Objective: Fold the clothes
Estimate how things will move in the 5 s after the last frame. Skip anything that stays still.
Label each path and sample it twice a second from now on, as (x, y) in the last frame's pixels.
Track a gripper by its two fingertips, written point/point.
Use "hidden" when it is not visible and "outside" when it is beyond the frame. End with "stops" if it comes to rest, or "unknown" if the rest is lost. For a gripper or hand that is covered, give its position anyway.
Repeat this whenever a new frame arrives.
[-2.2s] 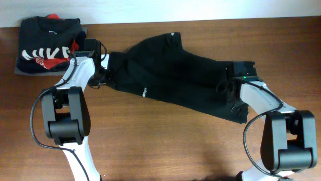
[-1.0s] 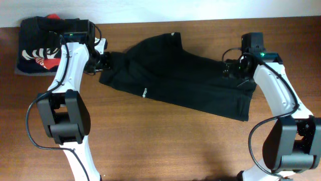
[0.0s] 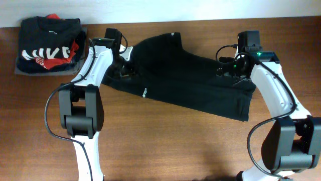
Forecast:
robot's left gripper: (131, 78)/(142, 76) (132, 73)/(143, 70) (133, 62)/(144, 60) (143, 44)/(153, 44) (120, 51)/(130, 49) (129, 60)/(139, 59) (129, 61)/(140, 61) (129, 63)/(140, 63) (132, 66)/(141, 65) (136, 63)/(140, 63) (138, 59)/(138, 59)

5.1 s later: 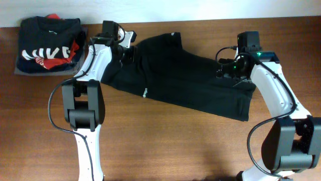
robot's left gripper: (138, 58)/(138, 58) (135, 54)/(142, 54) (128, 67)/(138, 65) (132, 68)/(141, 66) (136, 69)/(146, 67) (136, 70)/(146, 68) (138, 69)/(149, 67) (142, 65)/(147, 63) (145, 60)/(145, 60) (150, 51)/(150, 51) (153, 46)/(163, 45)

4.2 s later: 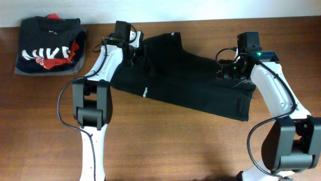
robot's left gripper: (147, 57)/(147, 57) (151, 48)/(158, 48) (154, 35)/(165, 34) (158, 11)/(170, 15) (163, 11)/(176, 17) (168, 21)/(181, 27) (172, 33)/(183, 39) (169, 32)/(180, 37) (169, 35)/(179, 39) stops
robot's right gripper: (220, 73)/(243, 77) (220, 73)/(243, 77) (220, 73)/(243, 77) (219, 70)/(242, 75) (219, 72)/(242, 77) (219, 73)/(242, 77) (219, 74)/(242, 78) (222, 70)/(244, 77) (240, 59)/(259, 71) (245, 48)/(265, 61) (248, 52)/(265, 63)

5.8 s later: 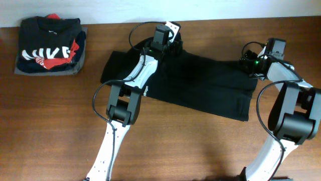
black t-shirt: (180, 77) (180, 77) (180, 77) (180, 77) (179, 76) (179, 75) (178, 76) (178, 79) (177, 82) (176, 84) (175, 85)
robot's left gripper: (166, 34)/(182, 41) (166, 34)/(182, 41) (172, 36)/(176, 38) (172, 32)/(172, 32) (170, 26)/(170, 26) (157, 25)/(157, 25) (151, 30)/(151, 30) (148, 41)/(148, 41) (144, 56)/(145, 56) (138, 62)/(139, 62) (132, 55)/(133, 56)
robot's right gripper: (240, 59)/(255, 70) (242, 59)/(253, 67) (247, 65)/(247, 65) (248, 64)/(248, 64) (248, 65)/(248, 65) (252, 64)/(252, 64) (259, 65)/(259, 65) (259, 74)/(259, 74) (259, 83)/(259, 84) (257, 89)/(258, 89) (251, 90)/(251, 90)

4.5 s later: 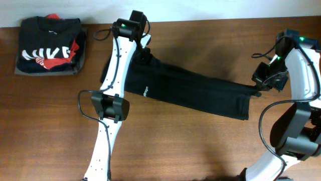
robot's left gripper: (138, 62)/(139, 62) (132, 55)/(133, 56) (132, 61)/(133, 62) (129, 72)/(130, 72) (115, 70)/(129, 74) (110, 61)/(125, 66) (116, 55)/(127, 57) (123, 71)/(133, 72) (118, 67)/(128, 69) (115, 66)/(125, 68) (120, 70)/(120, 70)
robot's right gripper: (257, 89)/(258, 89) (251, 90)/(251, 90) (249, 94)/(250, 94) (249, 93)/(250, 94) (244, 92)/(256, 98) (244, 88)/(256, 94) stops

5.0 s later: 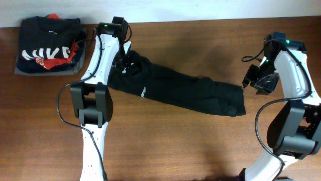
robot's left gripper: (120, 70)/(120, 70) (108, 73)/(110, 73) (95, 69)/(108, 73) (91, 61)/(112, 65) (97, 61)/(118, 64) (138, 65)/(151, 65) (124, 74)/(139, 71) (127, 73)/(141, 65) (129, 77)/(142, 68) (130, 79)/(138, 75) (132, 78)/(136, 76)

